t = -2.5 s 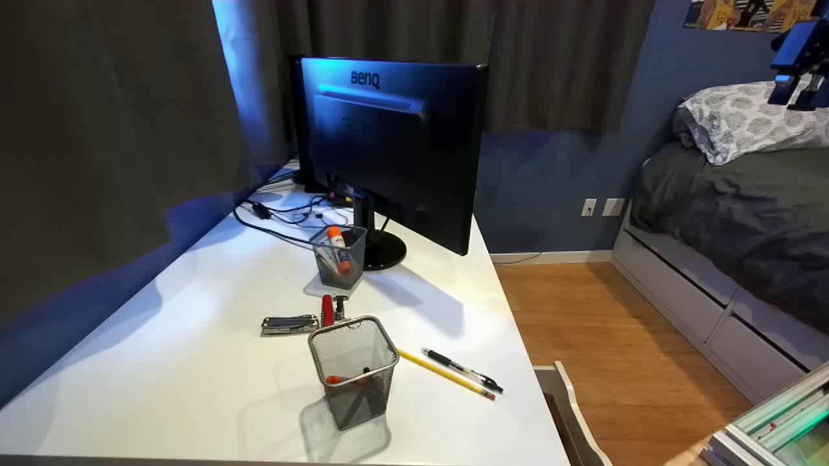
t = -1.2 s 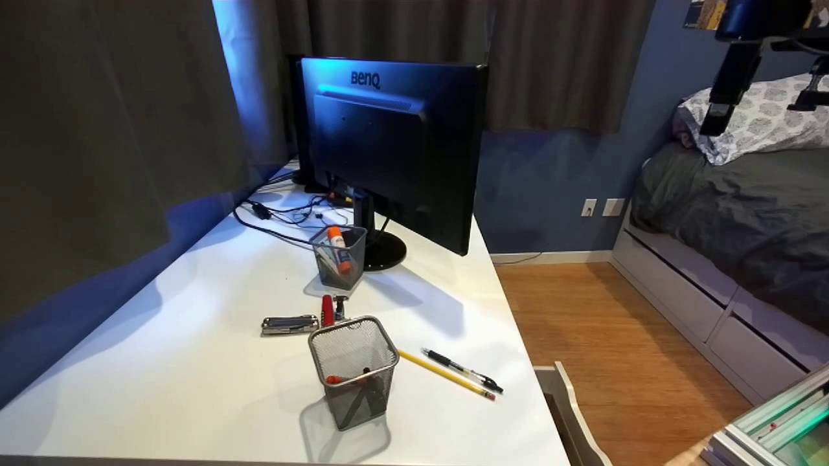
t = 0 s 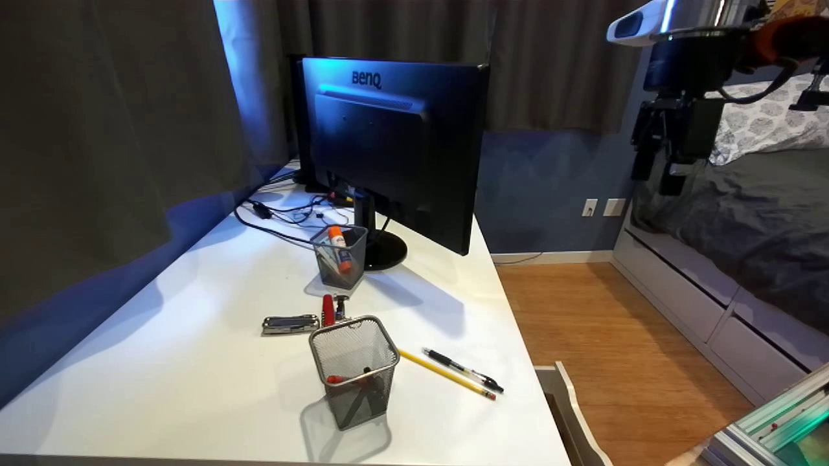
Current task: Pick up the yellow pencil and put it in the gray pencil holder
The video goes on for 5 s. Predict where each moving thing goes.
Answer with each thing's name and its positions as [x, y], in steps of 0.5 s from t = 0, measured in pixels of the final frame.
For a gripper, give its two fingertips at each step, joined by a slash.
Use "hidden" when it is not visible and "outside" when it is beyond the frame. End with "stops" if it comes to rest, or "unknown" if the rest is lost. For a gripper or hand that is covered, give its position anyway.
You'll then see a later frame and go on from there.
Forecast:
gripper: [640, 178]/[667, 193] [555, 238]/[597, 263] [480, 285]/[509, 314] [477, 287]/[504, 316] [444, 301]/[466, 341] [434, 311]/[449, 352] [419, 327]/[424, 370] [410, 337]/[412, 379] [411, 340]/[411, 371] [411, 354]/[411, 362] [411, 355]/[411, 361]

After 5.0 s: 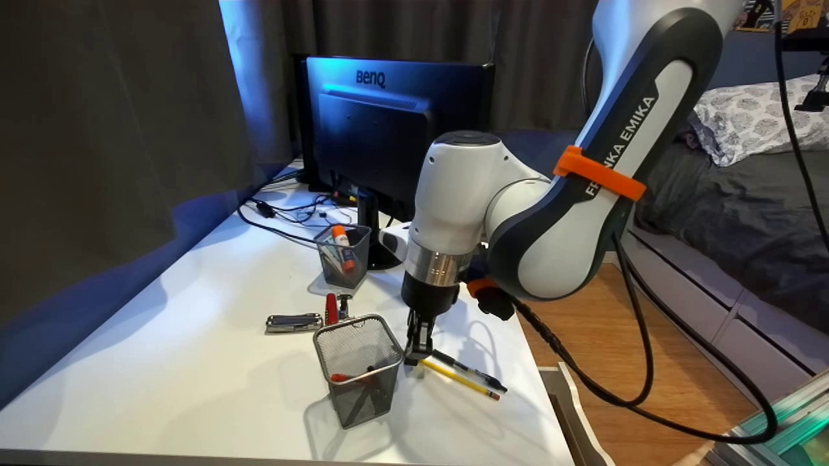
yellow pencil: [439, 370] [439, 370] [439, 370] [442, 370] [435, 355] [446, 324] [455, 289] [399, 246] [360, 240] [348, 267] [339, 294]
black pen: [464, 370] [464, 370] [464, 370] [466, 369] [460, 343] stops
gripper: [411, 355]/[411, 361] [411, 342]/[412, 371] [416, 341]/[416, 374] [413, 355]/[413, 365] [408, 350]/[408, 353] [412, 320]/[412, 324] [429, 283]/[429, 287] [367, 227]/[366, 231] [339, 211]/[339, 215] [331, 244]/[331, 248] [318, 275]/[319, 279]

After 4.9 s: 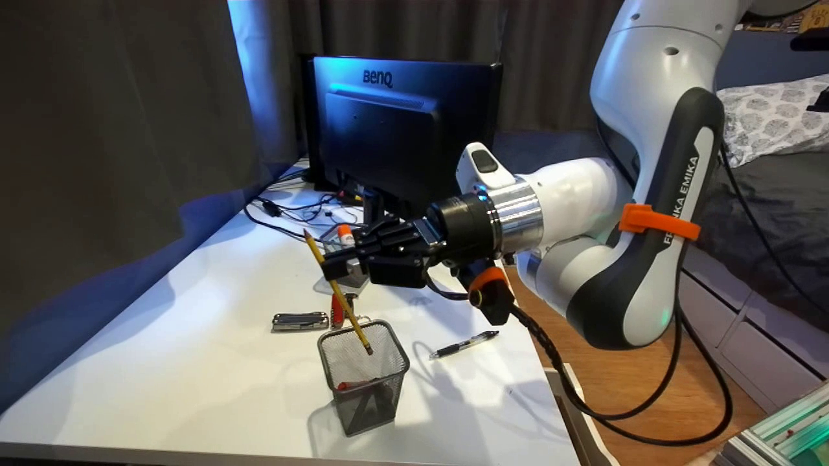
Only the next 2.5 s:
yellow pencil: [338, 291] [342, 315] [346, 339] [348, 355] stops
gripper: [319, 272]/[320, 276] [318, 287]/[319, 296] [321, 269]/[326, 300] [328, 250]/[331, 288] [366, 262]/[369, 303] [387, 261]/[390, 299]

